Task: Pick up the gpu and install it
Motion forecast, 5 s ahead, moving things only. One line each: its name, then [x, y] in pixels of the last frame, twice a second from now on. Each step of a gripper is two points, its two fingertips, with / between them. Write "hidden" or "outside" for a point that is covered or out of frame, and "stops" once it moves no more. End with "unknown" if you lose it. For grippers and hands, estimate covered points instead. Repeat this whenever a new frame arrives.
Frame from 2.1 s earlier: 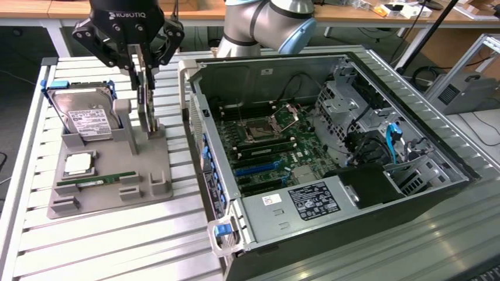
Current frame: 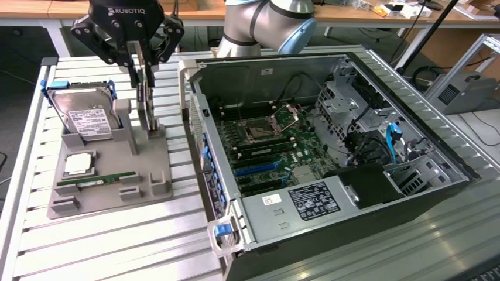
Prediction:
graphics card: [144, 92] [144, 92] [144, 91] [144, 90] [143, 88] [143, 86] [142, 84] stops
gripper: [149, 83]/[137, 84] [149, 83]/[137, 83] [149, 82]/[137, 82] [149, 80]/[137, 81] [148, 79]/[136, 80] [148, 78]/[136, 78] [148, 76]/[136, 76] [147, 74]/[135, 74] stops

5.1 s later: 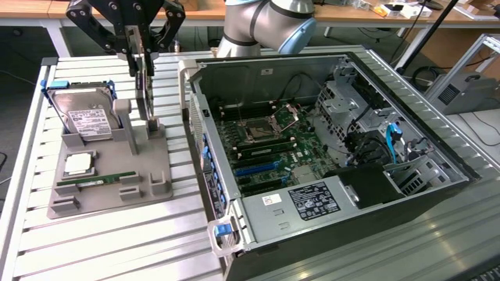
graphics card: [142, 80] [148, 80] [154, 80] [159, 79] [165, 79] [169, 79] [173, 79] [175, 79] [178, 78] [180, 78] [182, 78]
gripper: [148, 72]/[136, 72] [151, 72]/[139, 72] [156, 71]/[144, 72] [160, 71]/[148, 72] [168, 71]/[156, 71] [174, 70]/[162, 71] [176, 70]/[165, 71] [179, 70]/[167, 71] [181, 70]/[170, 70] [183, 70]/[172, 70] [186, 70]/[174, 70]

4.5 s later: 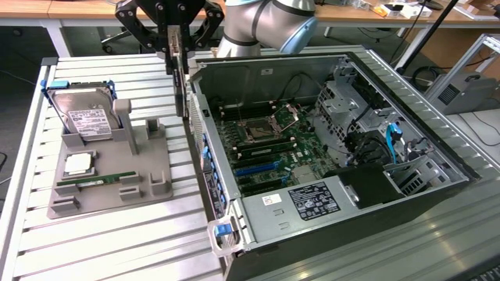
graphics card: [180, 78] [182, 78] [185, 78] [187, 78] [193, 78] [200, 78] [206, 77] [211, 77] stops
gripper: [183, 70]/[172, 70] [186, 70]/[174, 70] [188, 70]/[176, 70] [190, 70]/[178, 70] [195, 69]/[184, 70] [206, 69]/[195, 69] [211, 69]/[200, 69] [212, 69]/[202, 69] stops

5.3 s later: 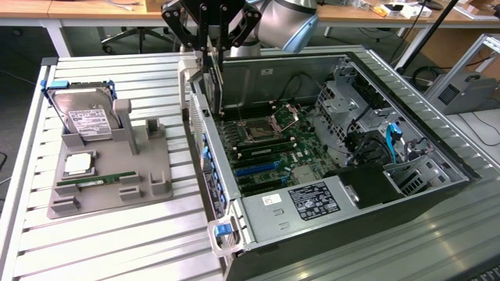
graphics card: [215, 77] [216, 77] [217, 77] [218, 77] [219, 77] [220, 77] [222, 77] [224, 76] [227, 76] [229, 76] [232, 76]
gripper: [217, 68]/[206, 69] [218, 68]/[207, 69] [218, 68]/[208, 69] [220, 68]/[209, 69] [220, 68]/[210, 69] [222, 68]/[211, 69] [223, 68]/[212, 69] [226, 68]/[216, 69] [229, 68]/[219, 68] [232, 68]/[221, 68] [234, 68]/[224, 68]

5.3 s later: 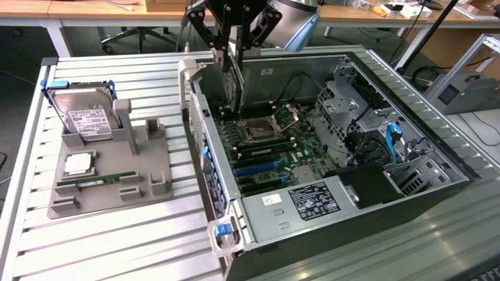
graphics card: [234, 76] [235, 76] [237, 76] [238, 76] [240, 76] [241, 76] [242, 76] [245, 76] [247, 77] [249, 78] [251, 79]
gripper: [235, 68]/[225, 68] [237, 68]/[227, 68] [239, 68]/[228, 68] [240, 68]/[230, 68] [241, 68]/[231, 68] [242, 68]/[232, 69] [244, 68]/[233, 69] [247, 68]/[237, 69] [249, 69]/[239, 69] [252, 70]/[242, 71] [254, 71]/[244, 71]

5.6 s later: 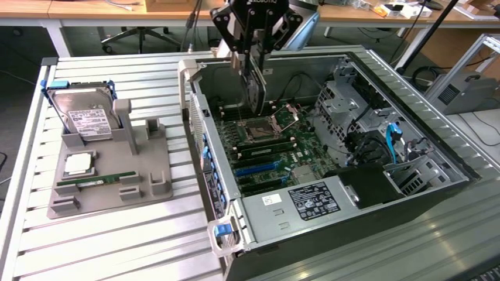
graphics card: [253, 80] [255, 80] [256, 80] [258, 81] [259, 82] [259, 84] [260, 85] stops
gripper: [256, 71]/[246, 72] [257, 72]/[247, 72] [258, 72]/[248, 73] [259, 73]/[250, 73] [260, 74]/[251, 75] [261, 75]/[251, 76] [261, 77]/[251, 77] stops

